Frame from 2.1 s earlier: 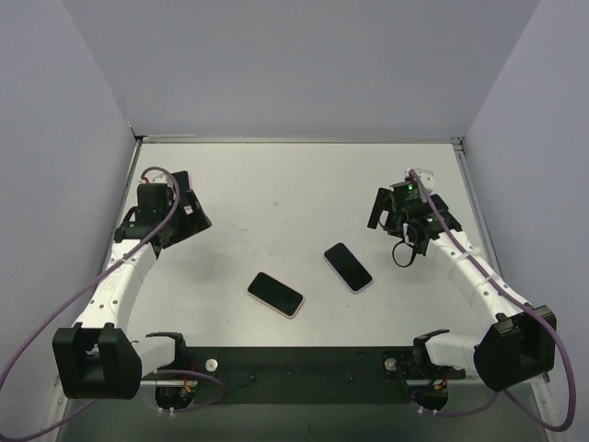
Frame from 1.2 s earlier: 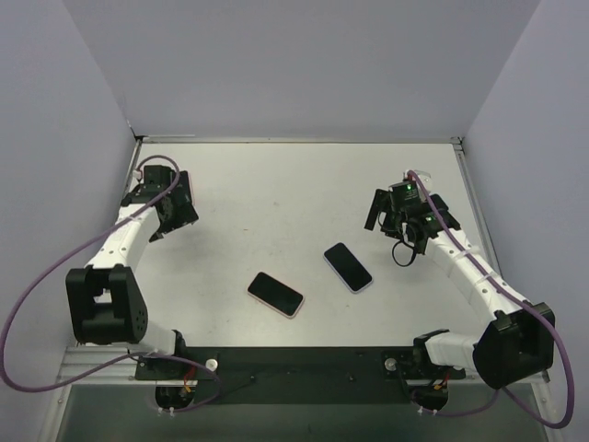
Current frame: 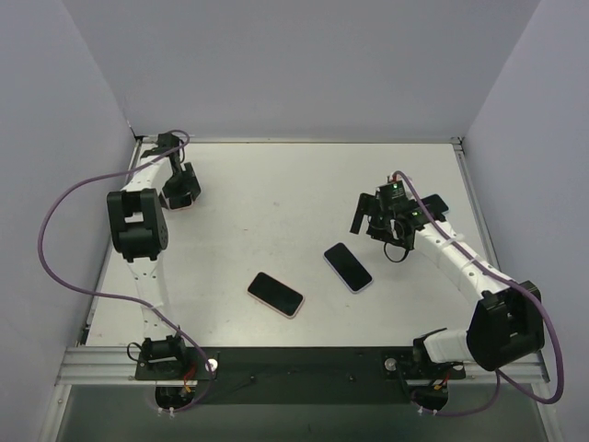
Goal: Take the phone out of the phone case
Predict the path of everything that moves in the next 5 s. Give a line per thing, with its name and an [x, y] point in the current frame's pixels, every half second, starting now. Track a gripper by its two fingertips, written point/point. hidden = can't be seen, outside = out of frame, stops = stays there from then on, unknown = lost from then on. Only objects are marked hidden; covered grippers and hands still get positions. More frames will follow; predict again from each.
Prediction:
blue phone: [181, 190] [181, 190] [211, 213] [254, 237] [270, 240] [270, 243] [273, 236] [281, 215] [274, 216] [271, 221] [270, 216]
pink phone case: [181, 190] [181, 190] [211, 213] [254, 237] [271, 241] [271, 244] [273, 236] [281, 215] [274, 216] [271, 221] [270, 216]
robot's left gripper: [166, 207]/[193, 199] [168, 201]/[192, 195] [196, 219]/[219, 212] [244, 253]/[269, 245] [257, 252]/[279, 243] [258, 255]/[280, 246] [259, 253]/[282, 244] [249, 226]/[260, 212] [264, 217]/[267, 204] [272, 215]/[273, 212] [270, 212]/[271, 209]
robot's right gripper: [353, 229]/[383, 238] [351, 227]/[381, 235] [345, 225]/[375, 233] [336, 231]/[362, 243] [297, 225]/[317, 238] [276, 235]/[285, 241] [278, 232]/[279, 233] [287, 209]/[287, 210] [279, 209]/[279, 210] [276, 213]/[276, 214] [284, 207]/[297, 218]

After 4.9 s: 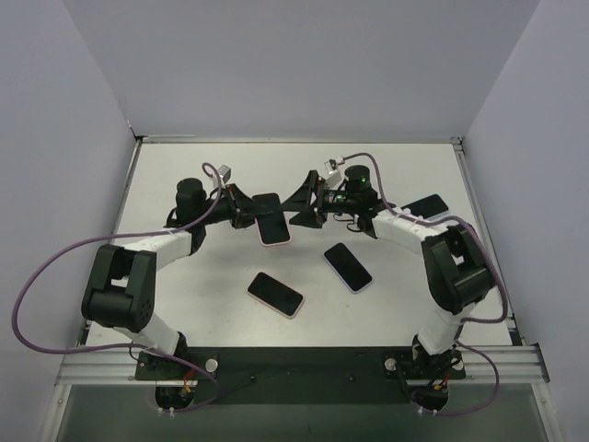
blue phone: [271, 219] [267, 202] [268, 195] [267, 195] [263, 187] [258, 169] [245, 137] [242, 122] [246, 118] [258, 130] [264, 140]
pink phone case: [271, 219] [267, 202] [268, 195] [267, 195] [263, 187] [258, 169] [245, 137] [242, 122] [246, 118] [258, 130] [264, 140]
robot's left gripper: [272, 213]/[272, 210] [267, 196]/[267, 193] [268, 187]/[267, 185] [267, 188]/[267, 185] [264, 181]/[263, 179] [256, 164]/[255, 162] [241, 128]/[239, 126] [237, 114]/[235, 113] [237, 107]/[235, 105] [253, 121]/[252, 119] [261, 132]/[259, 130]
robot's right gripper: [280, 208]/[288, 219] [299, 217]/[313, 226] [289, 215]/[294, 221] [283, 210]/[283, 211] [282, 200]/[282, 201] [280, 174]/[280, 176] [274, 131]/[273, 133] [273, 113]/[271, 114] [273, 110]/[272, 112] [285, 136]/[284, 137] [289, 148]/[289, 149]

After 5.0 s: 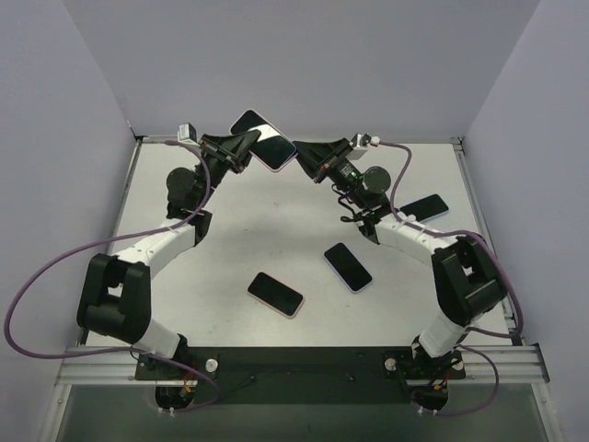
blue phone: [263, 140] [269, 148] [271, 155] [288, 180] [323, 206] [299, 216] [295, 230] [290, 231] [284, 231] [279, 230] [279, 228]
pink phone case: [263, 140] [269, 148] [271, 156] [288, 181] [324, 206] [300, 216] [296, 230] [291, 231] [285, 231] [282, 230] [281, 228]
robot's left gripper: [260, 132]/[259, 129] [270, 139]/[268, 137] [274, 146]/[272, 144] [295, 181]/[292, 171] [282, 213]/[286, 197] [263, 229]/[279, 213] [262, 244]/[278, 228] [266, 249]/[281, 234] [267, 248]/[281, 235] [267, 242]/[279, 234] [274, 237]/[283, 234]
robot's right gripper: [289, 147]/[288, 148] [282, 166]/[282, 167] [280, 174]/[280, 174] [297, 195]/[298, 196] [329, 217]/[330, 217] [300, 220]/[302, 220] [296, 240]/[297, 239] [289, 245]/[291, 245] [285, 245]/[286, 244] [279, 244]/[280, 244] [280, 244]/[281, 244]

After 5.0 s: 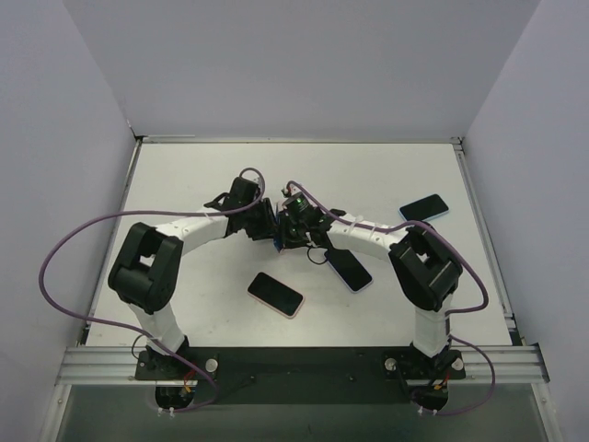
blue phone: [279, 228] [277, 228] [267, 227] [251, 205] [272, 189] [306, 181] [321, 196] stops
pink phone case: [281, 228] [281, 228] [304, 223] [335, 197] [364, 184] stops
phone in lavender case: [348, 267] [348, 267] [348, 267] [348, 267] [348, 267] [348, 267] [347, 268] [341, 269] [335, 268] [328, 267] [322, 267]
robot's left gripper: [274, 237]/[283, 234] [276, 235]/[278, 235] [263, 232]/[265, 231] [245, 214]/[246, 213] [267, 194]/[268, 193] [309, 187]/[310, 186] [312, 199]/[329, 188] [290, 197]/[312, 188] [273, 215]/[293, 204] [289, 256]/[305, 243] [302, 258]/[318, 246]
robot's right gripper: [280, 244]/[281, 244] [280, 242]/[281, 242] [313, 239]/[314, 239] [340, 192]/[341, 192] [360, 183]/[379, 201] [354, 240]/[378, 252] [335, 257]/[361, 262] [326, 278]/[354, 274] [324, 281]/[346, 276] [318, 278]/[339, 277] [309, 275]/[328, 275]

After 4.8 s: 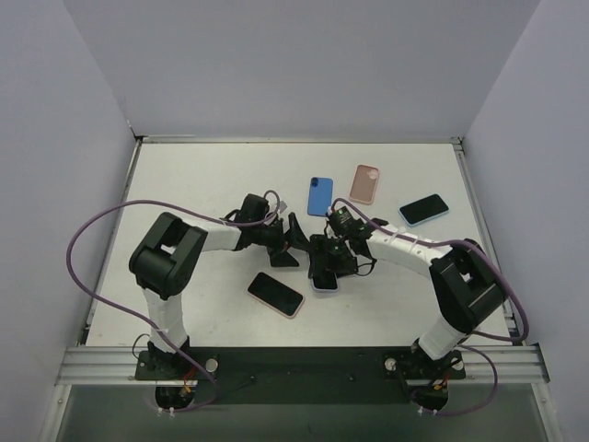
phone in lavender case: [323, 267] [319, 266] [320, 265] [302, 215] [301, 202] [300, 201] [293, 186] [285, 162] [277, 137] [282, 152] [282, 164]
robot's left gripper: [298, 264]/[315, 251] [307, 260]/[320, 250] [318, 255]/[320, 253] [297, 208]/[298, 205] [296, 191]/[295, 188] [294, 191]/[294, 188] [286, 179]/[285, 176] [280, 161]/[278, 158] [267, 131]/[266, 129] [265, 136]/[263, 134] [271, 155]/[270, 152]
robot's right gripper: [311, 276]/[331, 276] [308, 276]/[328, 276] [307, 273]/[327, 274] [325, 232]/[347, 237] [316, 215]/[320, 220] [315, 213]/[315, 214] [310, 193]/[310, 194] [310, 170]/[310, 173] [304, 128]/[302, 130] [303, 135]/[301, 138] [334, 162]/[333, 164]

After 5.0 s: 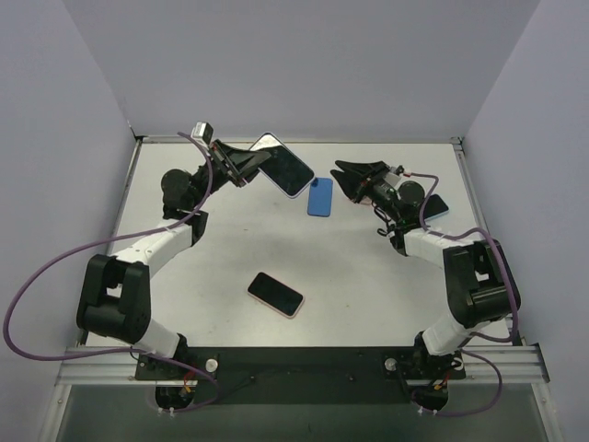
phone in lavender case: [282, 165] [283, 167] [283, 169] [283, 169] [283, 169] [282, 170] [276, 158] [264, 126] [266, 135] [263, 140] [261, 143]
robot's left gripper: [271, 155]/[269, 153] [272, 158]/[271, 156] [272, 158]/[271, 156] [272, 158]/[270, 155] [271, 159]/[270, 157] [272, 160]/[270, 157] [267, 154]/[265, 152] [250, 114]/[247, 112] [255, 122]/[253, 120] [255, 123]/[253, 121] [256, 129]/[255, 127]
robot's right gripper: [335, 163]/[332, 168] [330, 152]/[320, 168] [309, 165]/[305, 173] [315, 174]/[311, 181] [315, 174]/[311, 180] [309, 177]/[309, 178] [305, 168]/[305, 169] [295, 118]/[294, 119] [296, 142]/[296, 143] [287, 153]/[288, 154] [277, 161]/[278, 163]

